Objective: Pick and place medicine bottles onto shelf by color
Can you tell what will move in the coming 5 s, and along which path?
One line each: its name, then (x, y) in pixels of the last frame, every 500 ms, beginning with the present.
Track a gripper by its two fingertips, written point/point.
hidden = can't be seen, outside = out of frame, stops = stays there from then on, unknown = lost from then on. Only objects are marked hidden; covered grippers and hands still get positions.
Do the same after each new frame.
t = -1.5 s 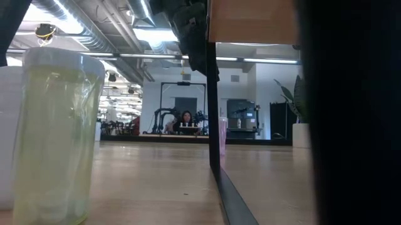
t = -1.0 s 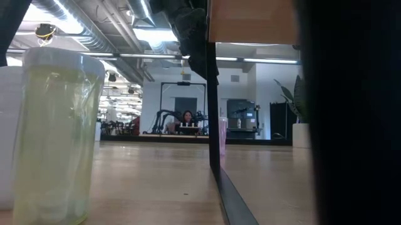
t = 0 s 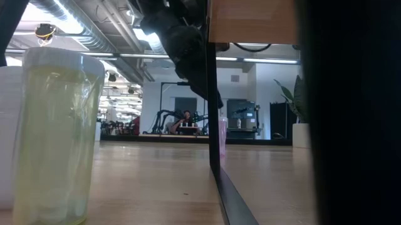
robot's left gripper: (221, 106)/(217, 97) (221, 116)/(216, 112) (223, 127)/(218, 126) (223, 128)/(220, 127) (223, 127)/(222, 126) (224, 111)/(224, 110) (213, 56)/(214, 53) (219, 6)/outside outside outside outside

